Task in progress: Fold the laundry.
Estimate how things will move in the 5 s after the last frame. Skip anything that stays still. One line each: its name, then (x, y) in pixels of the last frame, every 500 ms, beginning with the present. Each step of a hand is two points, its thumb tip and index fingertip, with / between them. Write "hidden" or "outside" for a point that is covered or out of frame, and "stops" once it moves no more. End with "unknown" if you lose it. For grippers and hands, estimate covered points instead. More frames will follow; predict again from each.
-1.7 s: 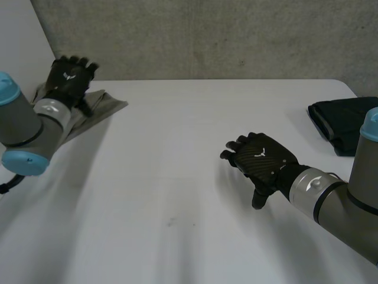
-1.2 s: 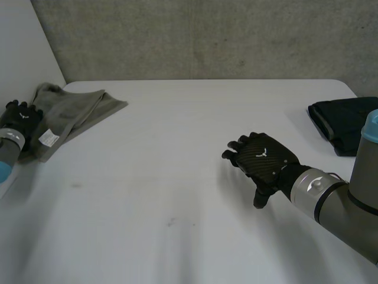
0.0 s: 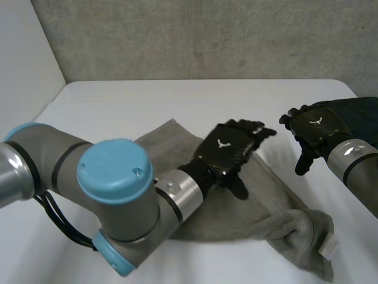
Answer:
grey towel: (207, 196) (207, 196) (207, 196) (207, 196) (209, 195) (208, 193) (207, 191) (207, 189) (227, 189) (185, 97) (183, 106)
left black robot hand: (244, 196)/(275, 133) (134, 195)/(159, 143) (85, 197)/(102, 163) (78, 195)/(88, 180) (82, 172)/(90, 162) (83, 148)/(90, 136) (84, 123)/(90, 111) (82, 121)/(88, 108) (96, 156)/(102, 146) (90, 72)/(96, 62) (98, 121)/(106, 108)
right black robot hand: (299, 173)/(281, 121) (283, 195)/(255, 147) (256, 194)/(228, 157) (229, 180)/(210, 158) (232, 176)/(218, 162) (246, 195)/(227, 171) (260, 215)/(236, 180) (255, 197)/(246, 179) (298, 182)/(278, 167) (293, 72)/(282, 60) (285, 111)/(275, 97)

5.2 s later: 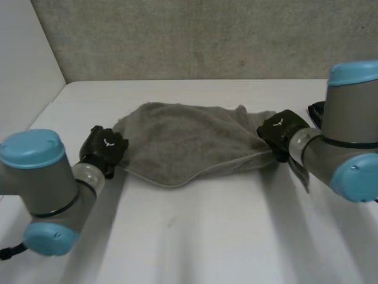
grey towel: (196, 143) (207, 185) (204, 171) (191, 146) (184, 129) (195, 143) (206, 158) (212, 163) (214, 163) (216, 162) (212, 166)
left black robot hand: (110, 175)/(120, 160) (92, 228)/(111, 210) (105, 180)/(116, 166) (108, 165)/(116, 151) (112, 153)/(118, 137) (118, 149)/(127, 126) (123, 145)/(136, 115) (125, 147)/(138, 110) (124, 152)/(137, 108) (122, 157)/(135, 106) (128, 157)/(144, 104)
right black robot hand: (280, 160)/(269, 146) (309, 229)/(283, 211) (289, 190)/(274, 175) (268, 165)/(253, 150) (252, 146)/(239, 130) (258, 148)/(245, 131) (263, 150)/(251, 131) (281, 158)/(270, 139) (308, 169)/(297, 151) (334, 180)/(324, 163) (296, 180)/(283, 151)

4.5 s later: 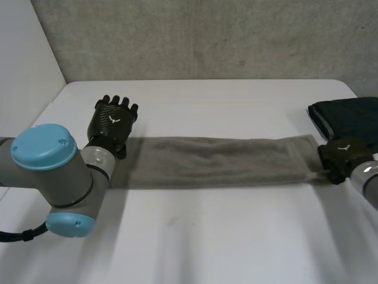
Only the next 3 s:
grey towel: (216, 162) (212, 166) (209, 169) stops
left black robot hand: (122, 157)/(135, 106) (128, 157)/(144, 104) (133, 156)/(153, 102) (140, 158)/(162, 104) (152, 168)/(172, 124) (165, 177)/(183, 143) (172, 183)/(189, 155)
right black robot hand: (334, 180)/(324, 163) (296, 180)/(283, 151) (258, 179)/(241, 139) (230, 181)/(211, 132) (243, 191)/(225, 142) (257, 201)/(240, 152) (265, 206)/(248, 158)

